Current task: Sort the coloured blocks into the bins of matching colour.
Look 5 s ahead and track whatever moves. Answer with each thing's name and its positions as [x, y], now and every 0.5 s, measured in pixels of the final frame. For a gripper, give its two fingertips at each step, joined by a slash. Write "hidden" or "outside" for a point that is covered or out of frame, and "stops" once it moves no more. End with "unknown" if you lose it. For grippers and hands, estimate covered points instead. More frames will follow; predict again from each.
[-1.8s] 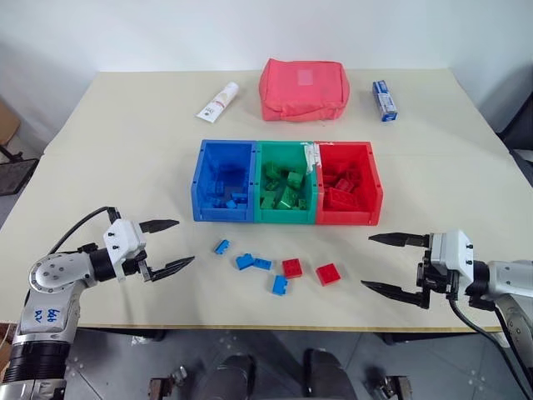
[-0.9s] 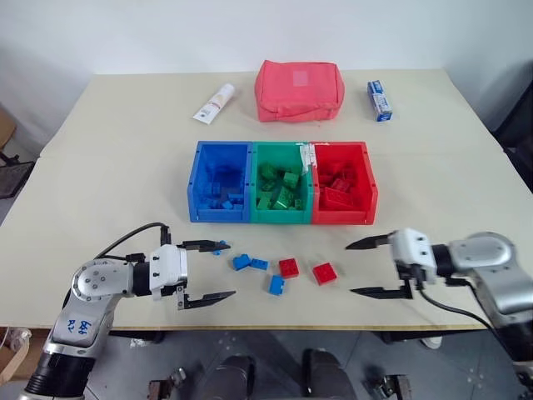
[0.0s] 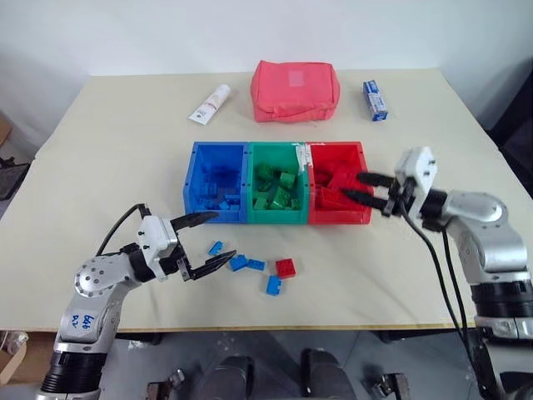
red square block: [339, 182] [337, 170] [331, 169] stops
red square block: [286, 268] [289, 269] [285, 269] [280, 266] [275, 264] [273, 263] [276, 260] [288, 239] [340, 147] [327, 177] [330, 177]
left gripper: [219, 214]/[236, 252] [202, 215]/[218, 254] [210, 233]/[221, 274] [212, 239]/[222, 281] [212, 236]/[223, 278] [214, 233]/[225, 274] [214, 234]/[225, 275] [217, 230]/[229, 272] [223, 193]/[242, 228] [196, 208]/[213, 242] [233, 240]/[239, 278]
right gripper: [356, 176]/[341, 191] [366, 172]/[347, 203] [331, 223]/[328, 260] [301, 252]/[302, 276] [290, 254]/[290, 267] [289, 245]/[292, 269] [283, 247]/[285, 268] [292, 231]/[291, 250] [346, 145]/[333, 158] [355, 187]/[341, 223] [356, 227]/[349, 270]

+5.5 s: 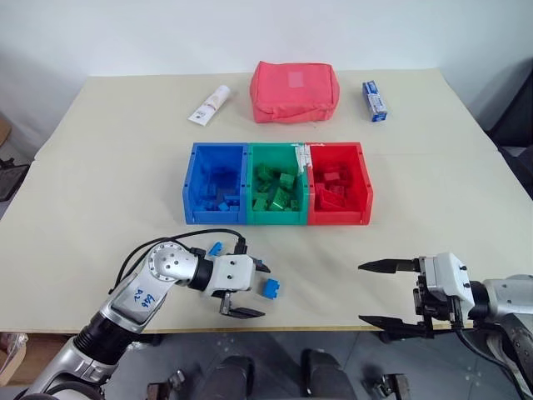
large blue block: [271, 288] [277, 277] [241, 201] [220, 169] [225, 180] [226, 180] [226, 180] [226, 180] [225, 178] stops
large blue block: hidden hidden [239, 262] [236, 263] [236, 263] [238, 263] [238, 260] [243, 245] [237, 222] [228, 198] [226, 187]
left gripper: [271, 272]/[266, 314] [278, 265]/[275, 292] [237, 192]/[247, 206] [200, 152]/[224, 169] [199, 197]/[214, 229] [222, 241]/[225, 281] [253, 244]/[259, 273] [262, 232]/[266, 245] [223, 216]/[233, 235] [171, 199]/[190, 228] [182, 222]/[196, 258]
right gripper: [358, 267]/[358, 317] [357, 262]/[354, 311] [352, 224]/[338, 267] [347, 199]/[327, 239] [344, 216]/[333, 258] [338, 236]/[336, 282] [334, 241]/[331, 286] [339, 233]/[331, 277] [340, 223]/[331, 267] [341, 213]/[329, 256] [340, 214]/[331, 259]

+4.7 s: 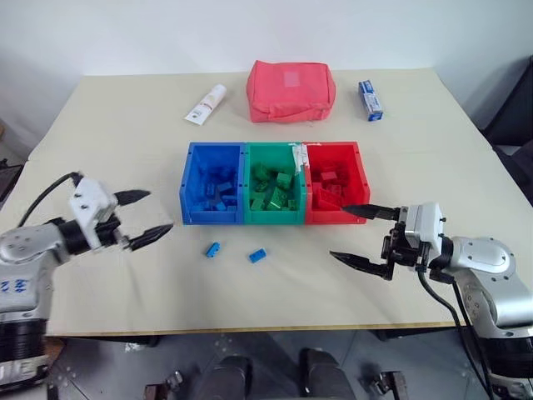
flat blue block: [257, 256] [260, 256] [257, 256] [257, 252] [217, 155] [216, 164] [215, 174] [211, 180] stops
narrow blue block: [212, 249] [215, 249] hidden hidden [217, 248] [215, 248] [213, 249] [210, 251] [215, 251] [214, 234] [218, 202]
left gripper: [151, 193]/[173, 225] [203, 242]/[212, 280] [252, 242]/[266, 272] [257, 248]/[261, 256] [213, 153]/[224, 159] [196, 187]/[209, 203] [179, 220]/[193, 247] [190, 240]/[206, 268] [208, 244]/[217, 259] [211, 229]/[220, 238] [202, 193]/[220, 216]
right gripper: [341, 208]/[329, 252] [339, 218]/[332, 263] [340, 227]/[332, 271] [341, 231]/[334, 275] [356, 195]/[333, 232] [341, 205]/[327, 245] [326, 216]/[320, 259] [322, 225]/[321, 269] [328, 231]/[324, 274] [340, 222]/[330, 265] [348, 209]/[334, 251]

